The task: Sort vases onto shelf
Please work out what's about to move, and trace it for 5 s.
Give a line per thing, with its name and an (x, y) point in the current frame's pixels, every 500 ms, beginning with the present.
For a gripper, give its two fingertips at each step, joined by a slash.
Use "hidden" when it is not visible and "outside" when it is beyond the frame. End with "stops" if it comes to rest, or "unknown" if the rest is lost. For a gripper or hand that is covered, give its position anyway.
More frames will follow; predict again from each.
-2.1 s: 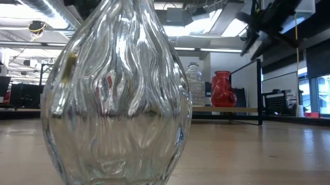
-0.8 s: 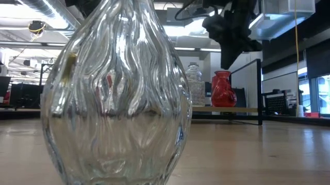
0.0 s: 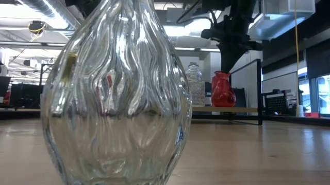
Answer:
robot's left gripper: (120, 52)/(120, 52) (120, 52)/(120, 52) (120, 52)/(120, 52) (120, 52)/(120, 52) (120, 52)/(120, 52) (120, 52)/(120, 52) (89, 59)/(89, 59) (88, 75)/(87, 73) (84, 93)/(85, 90) (66, 80)/(66, 79) (114, 6)/(115, 4)
robot's right gripper: (225, 73)/(225, 73) (227, 74)/(227, 74) (212, 70)/(212, 70) (215, 73)/(215, 73) (217, 74)/(217, 74) (216, 69)/(216, 69) (216, 20)/(216, 20) (215, 22)/(215, 22) (216, 23)/(216, 23) (218, 23)/(218, 23) (215, 13)/(215, 13)

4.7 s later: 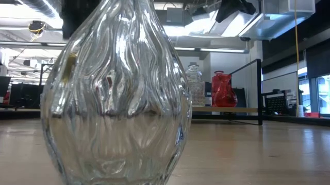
red ribbed glass vase: hidden (153, 8) (161, 8) (168, 4) (177, 6) (179, 8) (188, 4) (229, 9) (224, 48) (236, 65) (236, 77)
robot's left gripper: (76, 49)/(76, 48) (136, 5)/(136, 3) (154, 3)/(154, 1) outside outside (166, 2)/outside (140, 8)/outside (141, 12)/(141, 6) (134, 15)/(134, 9) (139, 14)/(139, 8) (138, 14)/(138, 8)
robot's right gripper: (217, 22)/(217, 22) outside outside/(184, 3) outside/(171, 14) outside/(168, 21) (168, 13)/(170, 24) (174, 9)/(181, 18) (210, 8)/(220, 18) (209, 49)/(220, 54) (222, 63)/(235, 66) (222, 85)/(235, 88)

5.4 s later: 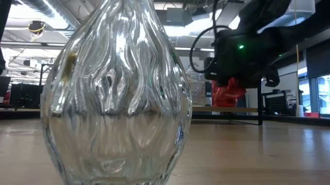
red ribbed glass vase: (231, 84) (230, 86) (229, 87) (227, 88) stops
robot's left gripper: (139, 14)/(138, 8) (138, 15)/(138, 9) (135, 23)/(134, 16) (136, 23)/(135, 17) (136, 23)/(135, 17) (137, 23)/(135, 17) (136, 24)/(135, 18) (136, 30)/(135, 25) stops
robot's right gripper: (220, 85)/(232, 87) (220, 94)/(232, 96) (218, 95)/(233, 97) (214, 87)/(228, 89) (214, 89)/(228, 90) (210, 68)/(223, 67) (218, 29)/(228, 31) (229, 33)/(230, 33) (218, 74)/(218, 74) (215, 81)/(215, 81) (214, 80)/(214, 80)

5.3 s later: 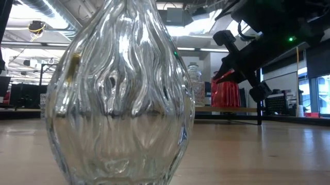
robot's left gripper: (136, 30)/(135, 25) (136, 30)/(135, 25) (136, 30)/(135, 25) (136, 30)/(136, 26) (138, 30)/(137, 25) (142, 28)/(142, 24) (142, 29)/(142, 24) (144, 28)/(144, 24) (142, 29)/(142, 24) (143, 28)/(143, 24) (144, 27)/(144, 22)
robot's right gripper: (217, 81)/(217, 81) (219, 81)/(219, 81) (222, 83)/(222, 83) (213, 64)/(213, 64) (230, 76)/(230, 76) (231, 76)/(231, 76) (235, 82)/(235, 82) (229, 89)/(229, 89) (232, 70)/(232, 70) (254, 57)/(261, 58) (254, 78)/(275, 80)

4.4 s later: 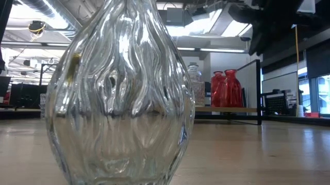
robot's left gripper: (143, 28)/(143, 24) (144, 27)/(144, 22) (143, 27)/(143, 22) (142, 27)/(142, 22) (142, 26)/(142, 22) (142, 27)/(142, 22) (143, 26)/(142, 22) (143, 26)/(142, 22) (140, 27)/(140, 22) (140, 27)/(139, 23) (127, 34)/(126, 30)
robot's right gripper: (252, 54)/(255, 54) (255, 78)/(277, 80) (246, 82)/(259, 83) (249, 86)/(257, 86) (253, 88)/(255, 88) (254, 89)/(255, 89) (255, 89)/(257, 89) (256, 88)/(257, 88) (250, 85)/(257, 85) (249, 70)/(264, 69) (226, 4)/(238, 5)

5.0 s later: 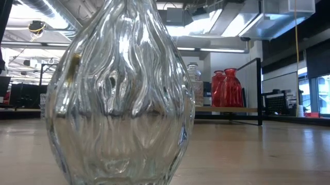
robot's left gripper: (127, 34)/(126, 30) (95, 59)/(98, 58) (64, 79)/(69, 78) (64, 83)/(70, 84) (57, 96)/(63, 97) (64, 93)/(66, 92) (109, 46)/(110, 45) (136, 44)/(137, 44) (139, 68)/(140, 67) (142, 82)/(143, 82) (140, 86)/(141, 86)
robot's right gripper: (226, 4)/(238, 5) (234, 17)/(244, 13) (234, 24)/(244, 20) (226, 24)/(235, 22) (226, 25)/(235, 23) (226, 25)/(235, 23) (224, 24)/(233, 22) stops

